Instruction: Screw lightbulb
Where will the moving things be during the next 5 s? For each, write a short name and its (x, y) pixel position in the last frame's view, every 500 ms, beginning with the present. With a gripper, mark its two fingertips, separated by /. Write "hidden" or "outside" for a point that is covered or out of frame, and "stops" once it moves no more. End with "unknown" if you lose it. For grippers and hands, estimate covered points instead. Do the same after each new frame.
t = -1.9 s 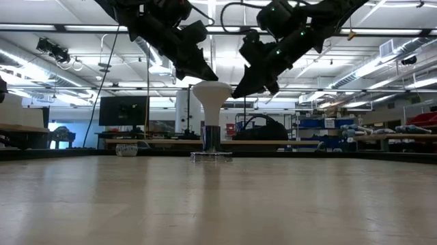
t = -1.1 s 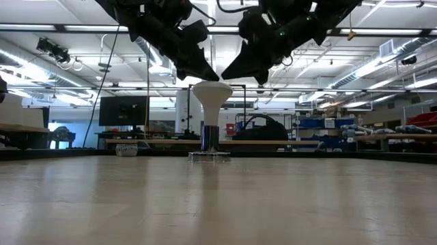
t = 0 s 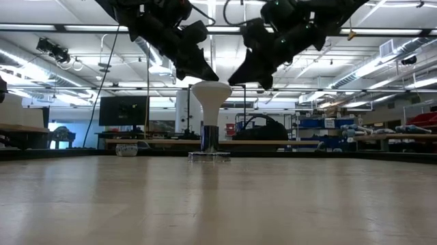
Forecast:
robot's left gripper: (217, 82)/(217, 82) (218, 81)/(218, 81) (217, 81)/(217, 81) (217, 81)/(217, 81) (218, 81)/(218, 81) (215, 83)/(215, 83) (216, 83)/(216, 83) (216, 78)/(216, 78) (215, 75)/(215, 75) (208, 82)/(209, 82) (207, 83)/(207, 83)
robot's right gripper: (230, 83)/(231, 83) (228, 82)/(228, 83) (231, 87)/(231, 87) (237, 86)/(237, 86) (223, 88)/(223, 89) (230, 96)/(230, 96) (231, 86)/(231, 87) (224, 78)/(224, 78) (222, 74)/(222, 74) (217, 87)/(218, 87) (220, 88)/(220, 89)

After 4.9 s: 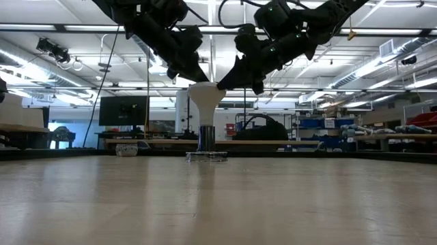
robot's right gripper: (219, 87)/(219, 88) (229, 97)/(229, 97) (222, 77)/(222, 77) (222, 88)/(222, 88) (236, 96)/(236, 96) (220, 78)/(220, 78) (223, 93)/(223, 93) (237, 98)/(237, 98) (219, 77)/(219, 78) (223, 92)/(223, 92) (233, 90)/(233, 90)

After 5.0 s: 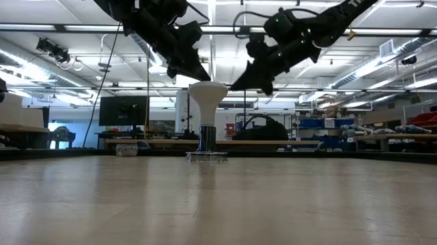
robot's right gripper: (233, 90)/(233, 90) (222, 79)/(222, 79) (228, 88)/(228, 88) (226, 82)/(227, 83) (218, 88)/(218, 88) (226, 95)/(226, 95) (224, 78)/(224, 78) (220, 84)/(220, 85) (228, 93)/(229, 93) (234, 81)/(234, 81) (220, 74)/(220, 74)

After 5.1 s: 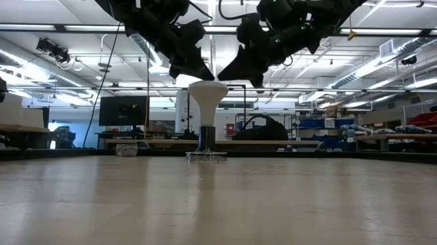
white light bulb: (208, 106) (208, 106) (207, 106) (207, 106) (207, 106) (206, 106) (205, 106) (207, 106) (206, 106) (205, 105) (211, 95)
robot's right gripper: (220, 77)/(220, 77) (220, 85)/(221, 86) (228, 93)/(228, 93) (224, 76)/(224, 76) (218, 83)/(218, 83) (221, 87)/(221, 87) (232, 96)/(232, 96) (232, 104)/(233, 106) (206, 108)/(212, 117) (204, 99)/(211, 108) (206, 92)/(211, 100)

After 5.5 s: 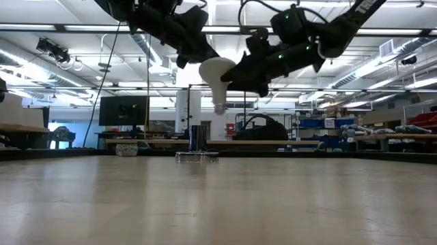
white light bulb: (218, 84) (229, 101) (239, 118) (236, 130) (229, 141) (232, 141) (235, 142) (236, 143) (236, 144) (234, 144) (230, 144)
robot's left gripper: (221, 65)/(221, 65) (237, 72)/(237, 72) (246, 87)/(246, 87) (244, 98)/(244, 98) (241, 83)/(241, 83) (244, 68)/(244, 68) (246, 63)/(246, 63) (248, 58)/(248, 58) (249, 54)/(249, 54) stops
robot's right gripper: (221, 77)/(225, 85) (244, 85)/(248, 94) (247, 107)/(252, 113) (248, 107)/(253, 113) (251, 91)/(255, 98) (254, 82)/(254, 83) (268, 76)/(268, 76) (303, 62)/(303, 62) (334, 59)/(334, 59) (349, 58)/(349, 58) (345, 59)/(345, 59)

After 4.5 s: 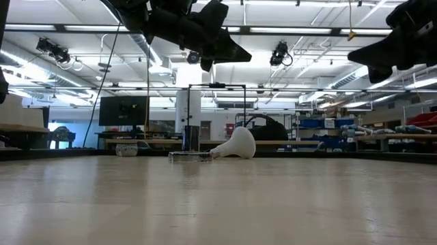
white light bulb: (234, 144) (230, 144) (226, 144) stops
robot's left gripper: (249, 55)/(249, 55) (249, 54)/(249, 54) (247, 43)/(247, 43) (213, 30)/(213, 30) (172, 32)/(172, 32) (143, 53)/(143, 53) (128, 75)/(128, 75) (121, 74)/(121, 74) (124, 89)/(124, 88) (124, 79)/(124, 79) (124, 77)/(124, 77)
robot's right gripper: (349, 58)/(349, 58) (345, 59)/(345, 59) (344, 65)/(343, 65) (343, 66)/(343, 66) (343, 66)/(342, 67) (343, 63)/(342, 64) (343, 62)/(342, 63) (341, 62)/(340, 62) (335, 74)/(335, 74) stops

